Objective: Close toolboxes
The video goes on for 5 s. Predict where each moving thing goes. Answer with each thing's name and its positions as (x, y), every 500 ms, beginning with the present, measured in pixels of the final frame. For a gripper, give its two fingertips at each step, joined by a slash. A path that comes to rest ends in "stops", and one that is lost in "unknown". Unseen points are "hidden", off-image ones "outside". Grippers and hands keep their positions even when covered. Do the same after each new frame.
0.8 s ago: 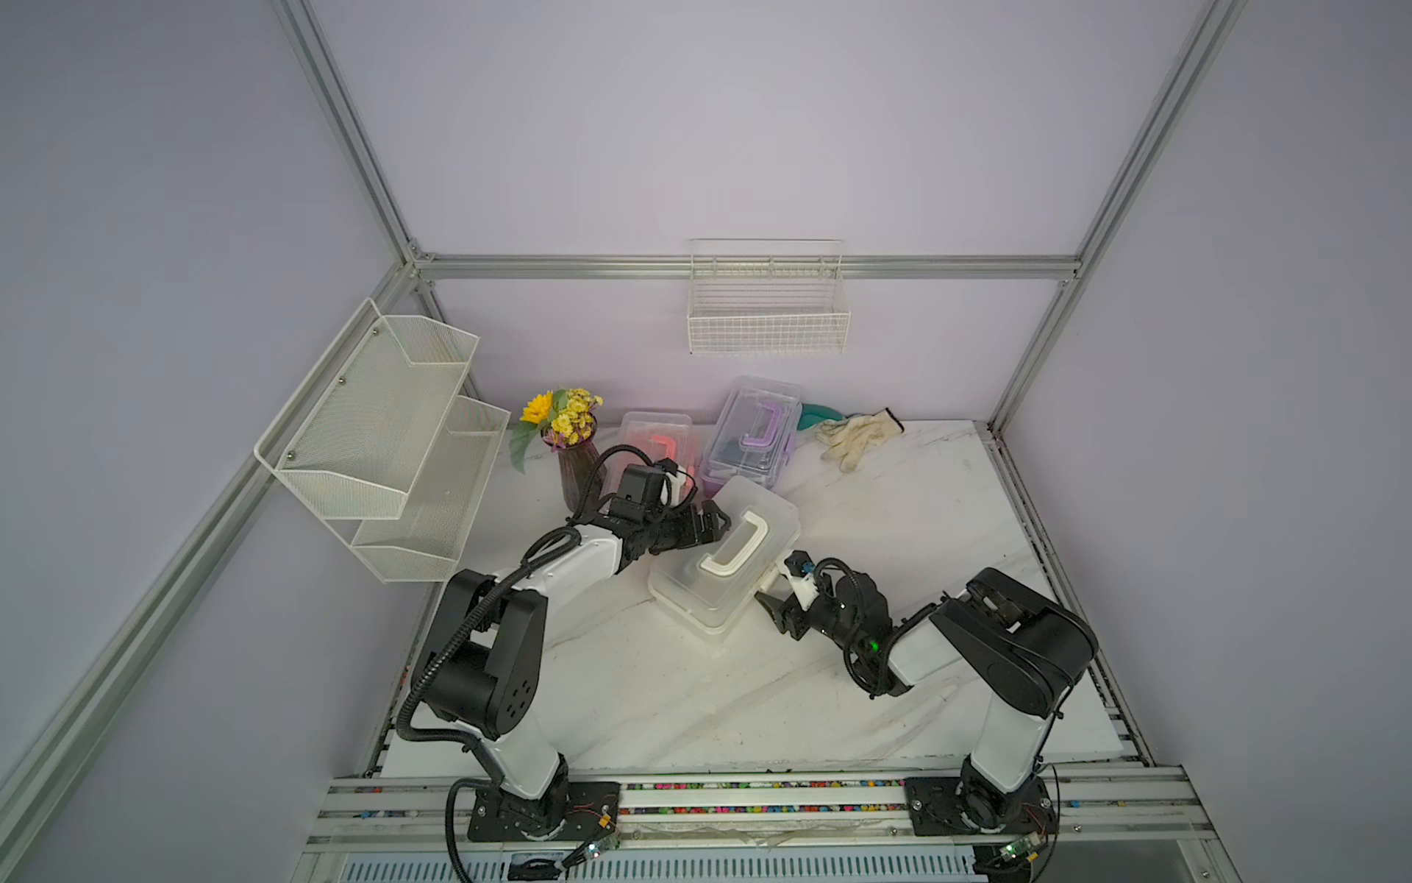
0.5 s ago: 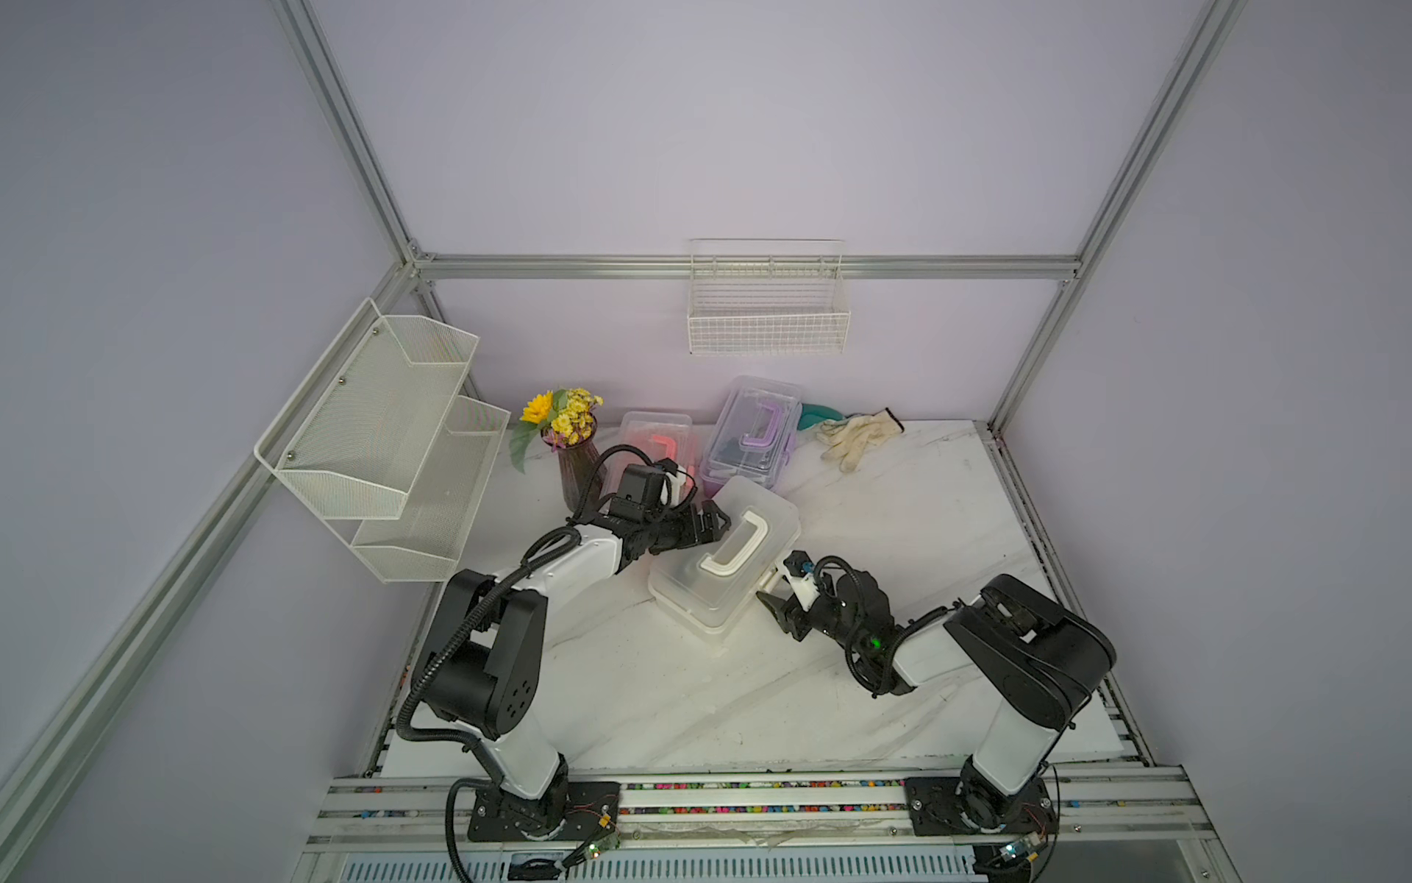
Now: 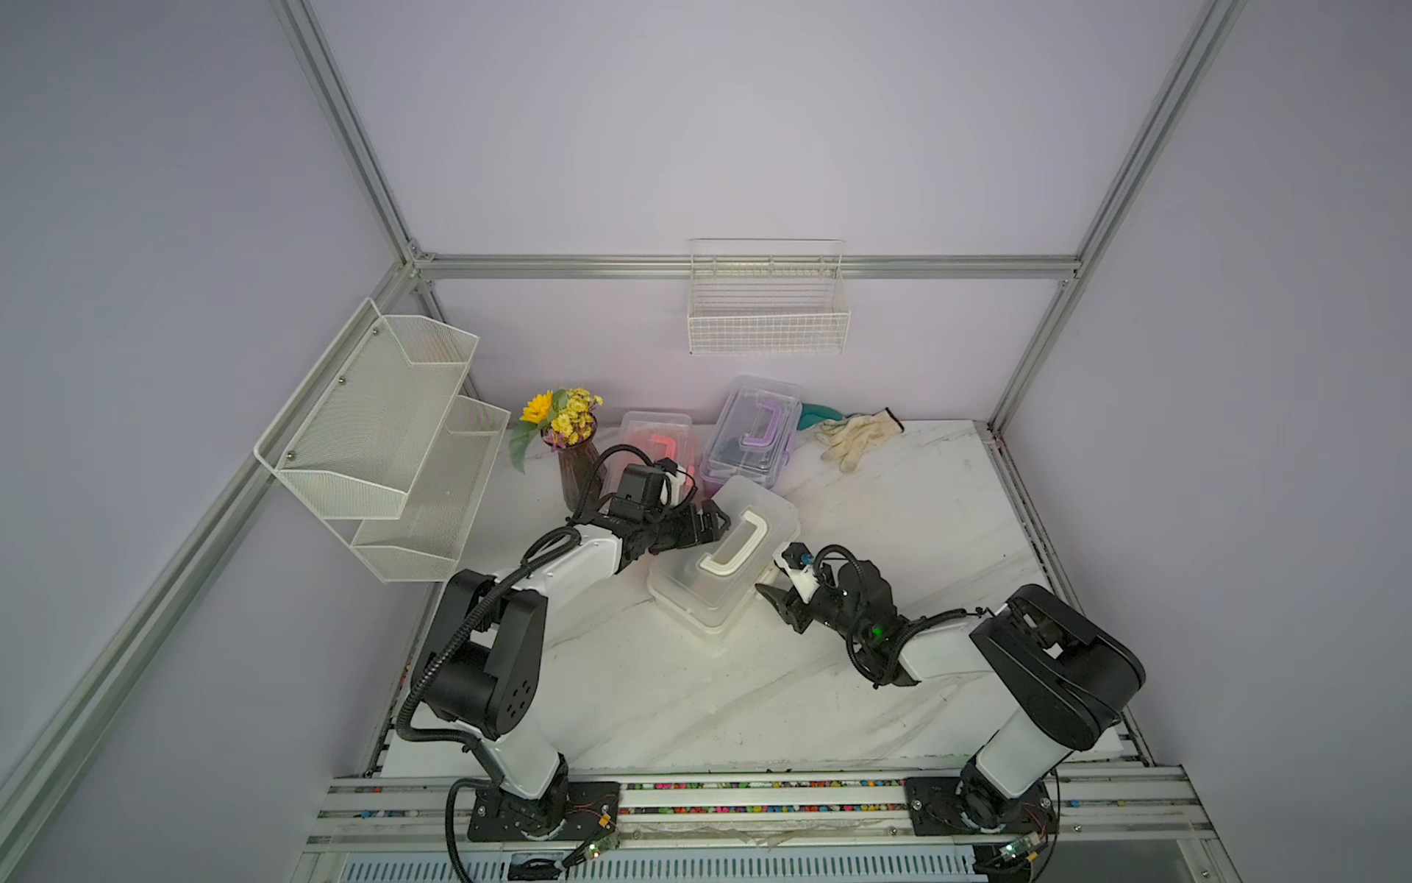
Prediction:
robot's right gripper: (758, 586)/(774, 567) (759, 585)/(776, 566) (765, 583)/(782, 564) (756, 576)/(773, 556) (753, 580)/(770, 560) (757, 572)/(784, 545) (784, 589)/(804, 580) (778, 591)/(797, 583) (772, 581)/(791, 573) (772, 580)/(792, 573) (779, 587)/(789, 587)

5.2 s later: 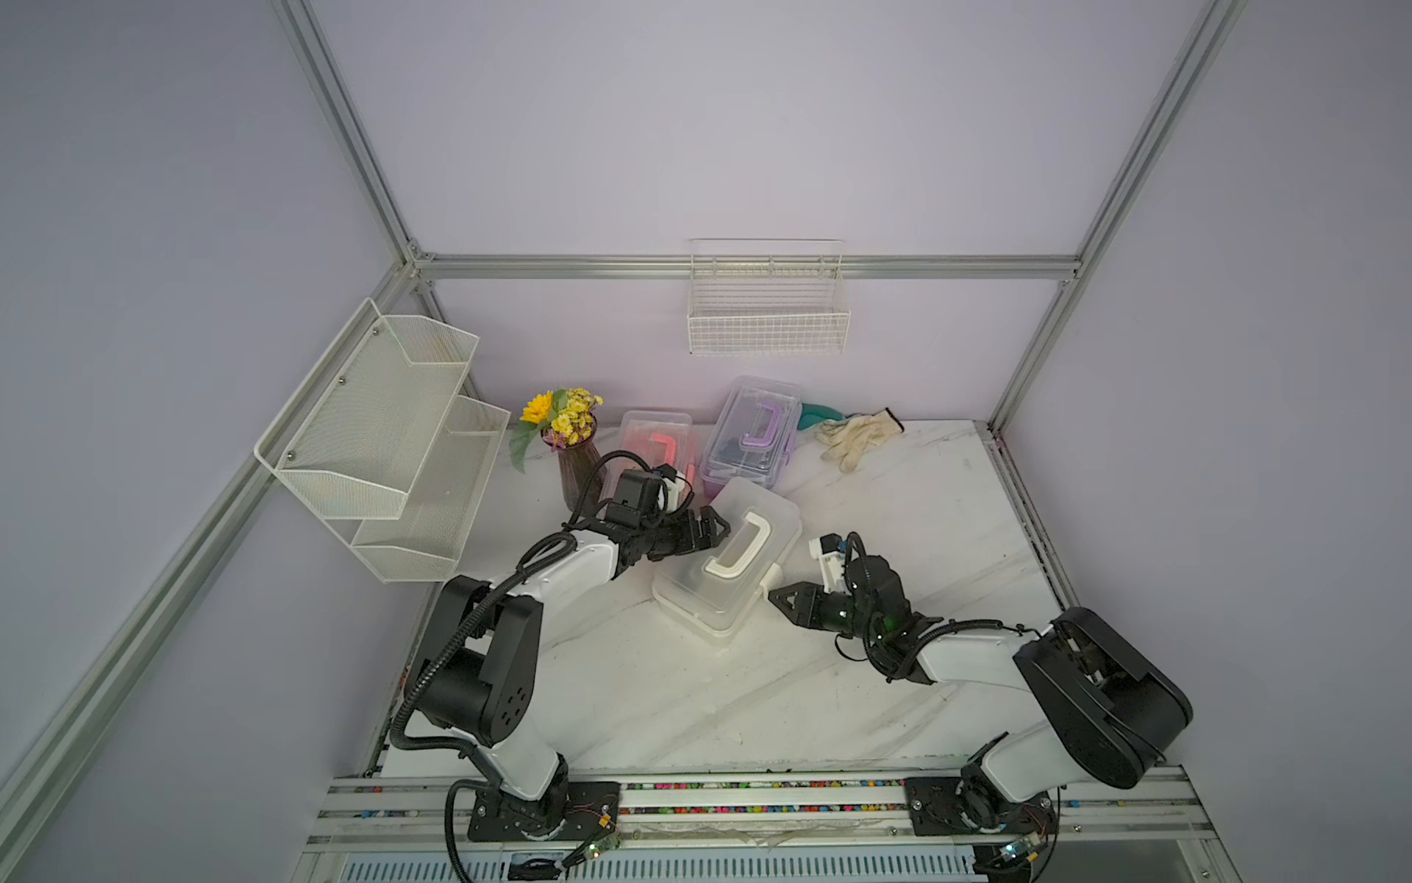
robot's left gripper: (689, 541)/(730, 530) (688, 543)/(728, 533) (692, 537)/(728, 529) (695, 534)/(730, 524) (699, 539)/(735, 527) (687, 548)/(730, 536) (558, 519)/(618, 509) (508, 549)/(566, 540) (525, 539)/(582, 538) (511, 540)/(569, 536) (518, 549)/(576, 543)
robot's right gripper: (770, 595)/(779, 597) (772, 583)/(782, 586) (768, 578)/(777, 580) (766, 573)/(775, 576) (773, 565)/(785, 567) (836, 494)/(865, 500) (901, 508)/(941, 515) (898, 534)/(939, 540) (892, 523)/(942, 530) stops

